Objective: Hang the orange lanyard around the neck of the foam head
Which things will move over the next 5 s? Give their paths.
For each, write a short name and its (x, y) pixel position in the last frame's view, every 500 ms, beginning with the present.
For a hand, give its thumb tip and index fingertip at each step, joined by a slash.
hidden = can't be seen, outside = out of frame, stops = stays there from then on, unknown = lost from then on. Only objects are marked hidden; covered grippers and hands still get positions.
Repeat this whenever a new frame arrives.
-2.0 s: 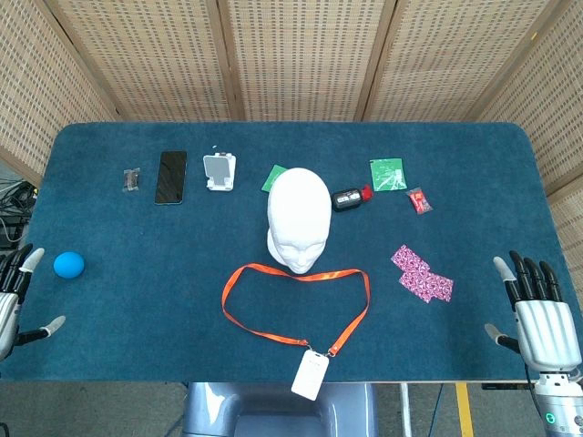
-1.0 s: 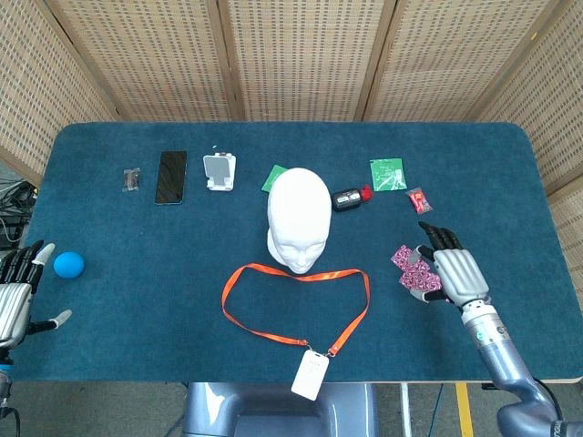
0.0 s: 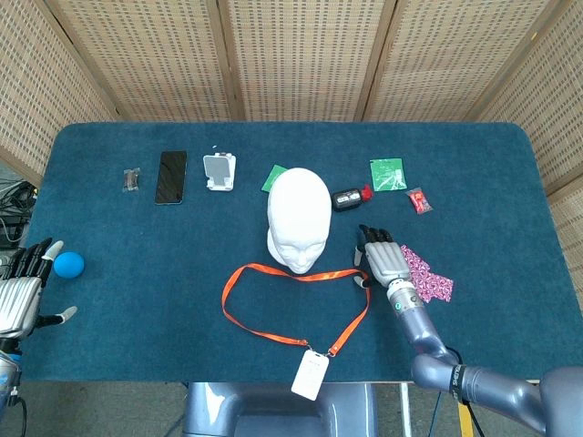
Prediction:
left robot hand: (76, 308)/(62, 242) (77, 308)/(63, 242) (77, 308)/(63, 242) (101, 301)/(97, 235) (183, 272)/(195, 238) (220, 273)/(230, 250) (236, 273)/(245, 253) (243, 272)/(251, 253) (248, 271)/(256, 255) (244, 268)/(250, 255) (243, 267)/(246, 261)
right robot hand: (355, 278)/(356, 265) (356, 278)/(358, 268) (354, 275)/(356, 270) (352, 278)/(353, 274) (353, 281)/(356, 278) (351, 294)/(353, 290) stops

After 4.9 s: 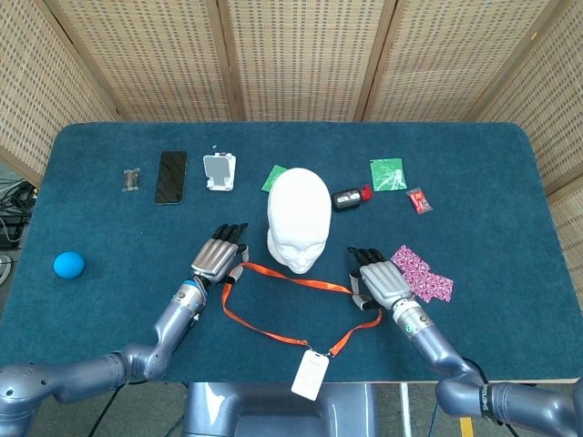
orange lanyard with white badge: (302, 328) (302, 330) (301, 333) (300, 334) (297, 330) (299, 304) (303, 258) (304, 237) (302, 218) (308, 229) (310, 229)
left robot hand: (242, 267)/(246, 260) (244, 269)/(245, 265) (240, 272)/(242, 269) (231, 275)/(234, 271) (232, 267)/(235, 263) (235, 241)/(238, 237) (236, 212)/(239, 209) (235, 190)/(237, 187) (230, 182)/(231, 178) (231, 194)/(226, 127) (211, 196)/(203, 121)
right robot hand: (353, 296)/(355, 292) (353, 296)/(354, 292) (347, 300)/(349, 297) (344, 306)/(346, 302) (343, 297)/(345, 293) (348, 269)/(350, 265) (353, 237)/(355, 232) (357, 191)/(359, 187) (363, 165)/(366, 161) (357, 181)/(373, 124) (379, 184)/(398, 117)

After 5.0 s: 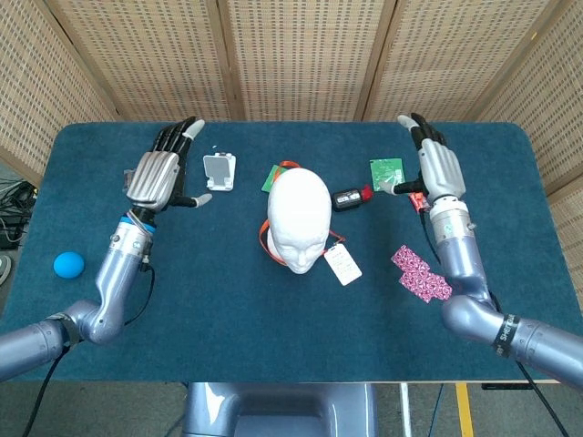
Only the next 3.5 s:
orange lanyard with white badge: (310, 229) (310, 229) (310, 229) (310, 229) (308, 233) (307, 249) (302, 279) (307, 293)
left robot hand: (211, 196)/(203, 121) (143, 218)/(128, 145) (80, 278)/(52, 210) (72, 282)/(42, 213) (77, 284)/(51, 216) stops
right robot hand: (379, 184)/(398, 117) (442, 205)/(448, 158) (416, 271)/(403, 240) (376, 287)/(362, 267) (363, 292)/(353, 275) (352, 325)/(339, 310) (347, 353)/(332, 340) (346, 347)/(330, 331)

